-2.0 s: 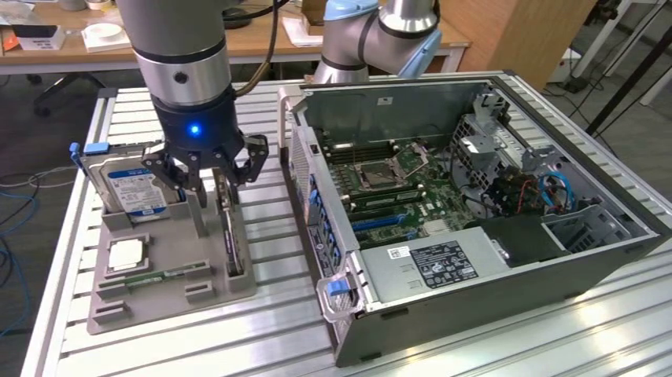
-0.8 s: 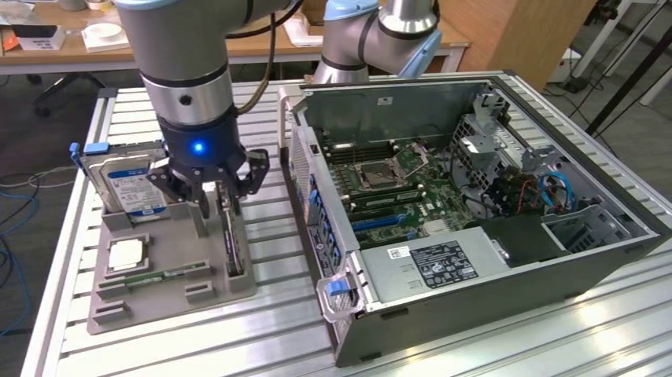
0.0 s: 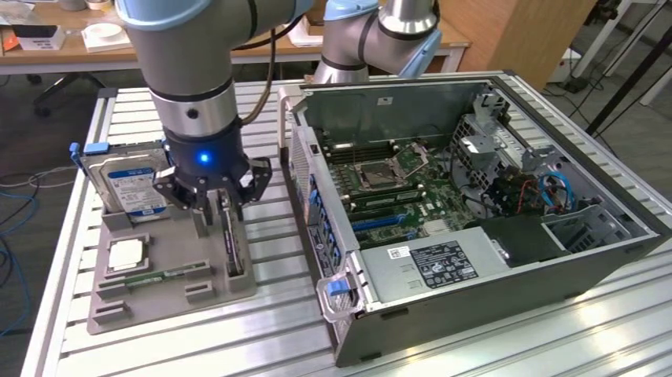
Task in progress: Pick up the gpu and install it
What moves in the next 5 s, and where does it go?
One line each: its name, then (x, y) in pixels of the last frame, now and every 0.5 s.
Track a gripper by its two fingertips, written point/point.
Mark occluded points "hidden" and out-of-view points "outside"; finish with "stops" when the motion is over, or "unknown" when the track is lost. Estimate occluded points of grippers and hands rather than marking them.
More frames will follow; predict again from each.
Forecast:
gripper: (240, 218)/(212, 221) (240, 222)/(213, 225) (241, 225)/(214, 229) (241, 228)/(214, 232) (241, 228)/(214, 232) (237, 229)/(219, 232) stops

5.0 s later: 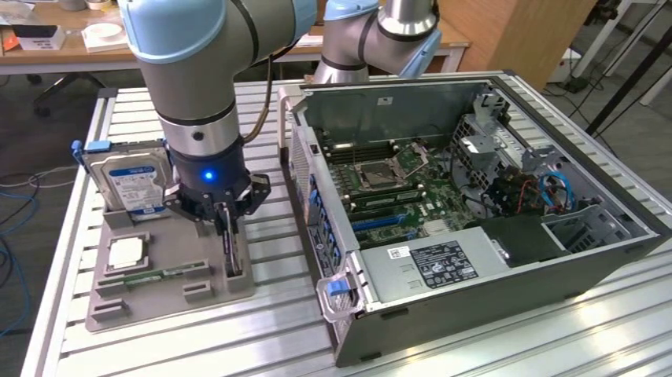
graphics card: (229, 229) (228, 228) (228, 226) (227, 225) (227, 223) (226, 220) (225, 216) (224, 211) (223, 206) (221, 202) (220, 197)
gripper: (234, 230)/(222, 232) (234, 230)/(222, 232) (234, 230)/(222, 231) (234, 227)/(222, 229) (233, 224)/(221, 226) (232, 221)/(220, 222) (232, 217)/(219, 218) (231, 212)/(218, 214) (230, 208)/(217, 209) (229, 202)/(216, 204) (228, 197)/(215, 199)

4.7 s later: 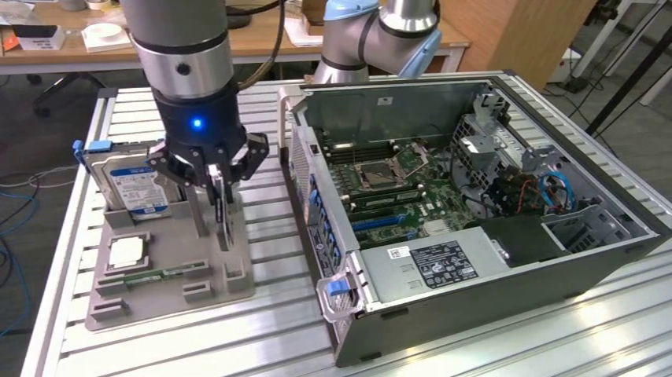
graphics card: (220, 200) (220, 195) (218, 190) (218, 185) (217, 183) (217, 183) (217, 183) (217, 180) (216, 176) (215, 170) (214, 164)
gripper: (229, 200)/(216, 202) (228, 195)/(215, 197) (227, 189)/(213, 191) (226, 183)/(212, 185) (225, 181)/(212, 182) (225, 180)/(212, 182) (225, 180)/(212, 182) (225, 178)/(211, 180) (224, 174)/(210, 175) (223, 168)/(209, 169) (222, 162)/(208, 163)

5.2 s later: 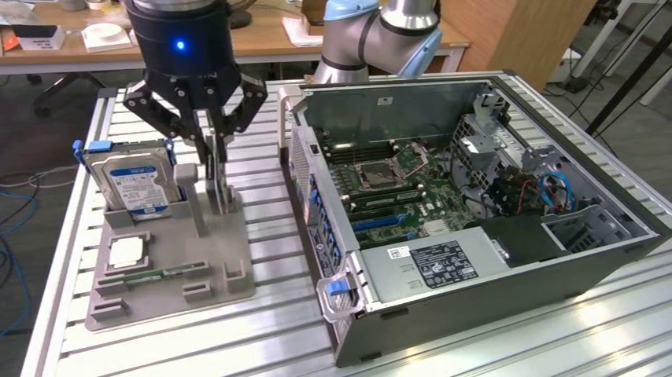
graphics card: (213, 161) (212, 155) (212, 150) (210, 145) (210, 143) (212, 143) (220, 142) (229, 140) (237, 139) (247, 138) (257, 136)
gripper: (222, 159)/(207, 161) (221, 153)/(206, 154) (220, 147)/(204, 148) (219, 141)/(203, 142) (218, 139)/(203, 140) (220, 139)/(204, 140) (227, 138)/(212, 139) (237, 137)/(221, 138) (245, 136)/(230, 137) (254, 135)/(239, 137) (264, 134)/(249, 135)

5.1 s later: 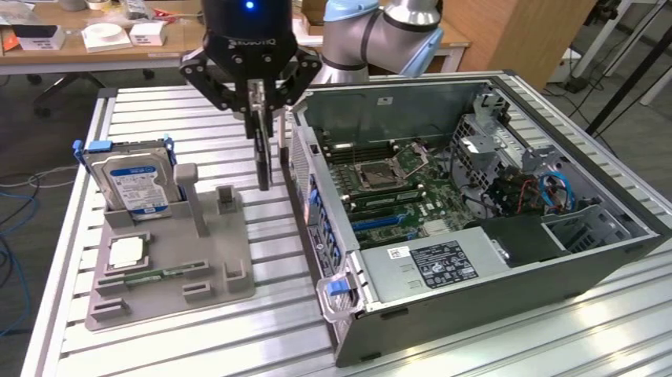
graphics card: (259, 136) (266, 135) (272, 134) (277, 133) (282, 132) (287, 131) (292, 131) (300, 129) (309, 128) (319, 128) (328, 127)
gripper: (266, 134)/(251, 135) (274, 133)/(260, 134) (277, 132)/(263, 133) (278, 130)/(264, 131) (283, 129)/(268, 130) (290, 128)/(276, 130) (297, 128)/(283, 129) (305, 127)/(291, 128) (312, 126)/(298, 127) (322, 125)/(309, 126) (331, 125)/(317, 126)

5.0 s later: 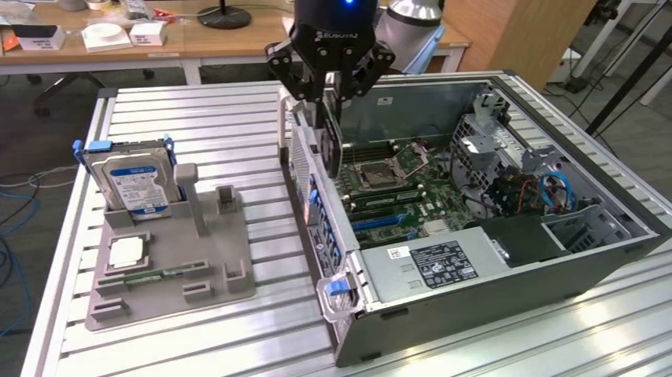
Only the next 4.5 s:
graphics card: (328, 127) (331, 126) (334, 126) (339, 126) (346, 125) (353, 124) (359, 124) (365, 123) (371, 122) (379, 122)
gripper: (331, 125)/(317, 126) (336, 124)/(323, 125) (336, 124)/(323, 125) (341, 124)/(328, 125) (348, 123)/(335, 124) (355, 122)/(342, 123) (360, 122)/(348, 123) (366, 121)/(353, 122) (371, 121)/(359, 122) (378, 120)/(366, 121)

